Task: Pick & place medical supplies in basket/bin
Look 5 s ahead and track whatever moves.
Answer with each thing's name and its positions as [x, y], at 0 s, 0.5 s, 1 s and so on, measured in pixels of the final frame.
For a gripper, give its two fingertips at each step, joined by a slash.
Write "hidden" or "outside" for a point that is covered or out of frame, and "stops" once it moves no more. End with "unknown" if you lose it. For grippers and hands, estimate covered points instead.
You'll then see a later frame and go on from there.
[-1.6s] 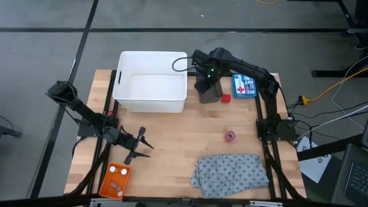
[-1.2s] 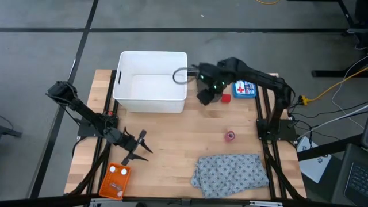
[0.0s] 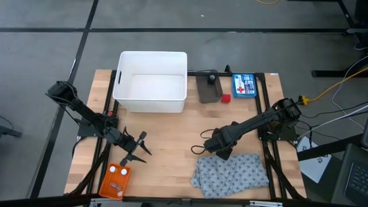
robot's right gripper: [229, 146]/[233, 139] [228, 143]/[231, 137] [222, 144]/[226, 140] [204, 143]/[208, 138] [222, 134]/[227, 130] [223, 141]/[229, 138] [224, 141]/[230, 138] [226, 140]/[231, 137] [226, 139]/[231, 137] [220, 136]/[221, 136] [211, 113]/[212, 112]

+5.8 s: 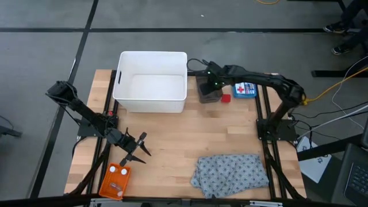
robot's right gripper: [210, 88]/[211, 87] [212, 88]/[213, 88] [211, 86]/[212, 86] [209, 85]/[212, 85] [207, 87]/[210, 86] [208, 88]/[211, 86] [224, 94]/[227, 93] [226, 101]/[228, 101] [229, 104]/[232, 103] [228, 97]/[230, 97] [229, 98]/[231, 98]

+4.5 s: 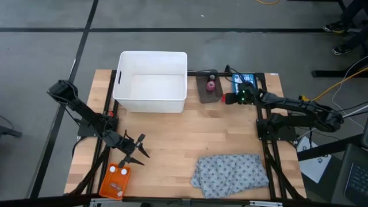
red bandage roll: [226, 98] [226, 98] [226, 98] [225, 98] [224, 97] [223, 96] [221, 92] [213, 88] [208, 86] hidden hidden
robot's right gripper: [228, 97]/[230, 97] [229, 98]/[231, 98] [227, 100]/[230, 100] [222, 98]/[224, 97] [224, 98]/[224, 98] [223, 97]/[223, 97] [222, 92]/[223, 92] [212, 88]/[212, 88] [206, 89]/[207, 89] [208, 94]/[208, 94] [208, 96]/[209, 96]

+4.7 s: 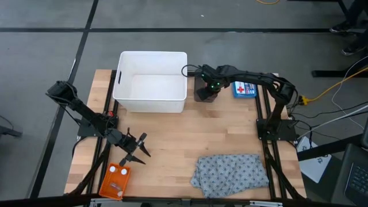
robot's right gripper: [208, 94]/[209, 94] [208, 96]/[209, 96] [206, 97]/[210, 95] [200, 89]/[206, 86] [197, 104]/[203, 98] [207, 151]/[211, 143] [210, 179]/[214, 171] [211, 201]/[215, 193] [218, 180]/[221, 172] [205, 157]/[207, 149] [203, 149]/[203, 141]

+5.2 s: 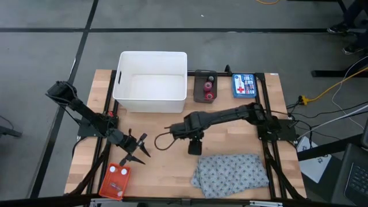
folded patterned grey gown: [229, 175] [229, 175] [229, 175] [230, 175] [231, 175] [231, 176] [231, 176] [226, 173] [211, 164] [197, 146] [188, 122]
robot's right gripper: [197, 144]/[198, 136] [193, 138]/[194, 131] [211, 153]/[211, 147] [213, 157]/[213, 152] [214, 168]/[213, 163] [217, 174]/[215, 168] [213, 168]/[212, 165] [211, 166]/[211, 166] [198, 156]/[198, 156] [194, 136]/[194, 136] [196, 122]/[196, 122]

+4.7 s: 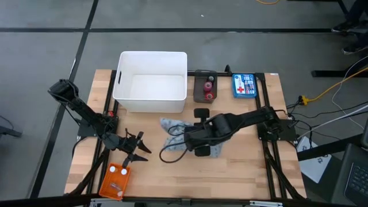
folded patterned grey gown: [192, 138] [185, 111] [178, 84] [171, 63] [167, 70] [163, 76] [159, 81] [157, 83] [156, 85] stops
robot's right gripper: [194, 131]/[194, 131] [199, 109]/[199, 109] [194, 79]/[194, 79] [183, 53]/[183, 53] [166, 62]/[166, 62] [164, 73]/[164, 73] [168, 80]/[168, 80] [169, 80]/[169, 80] [163, 83]/[163, 81] [160, 80]/[164, 70] [159, 82]/[162, 72]

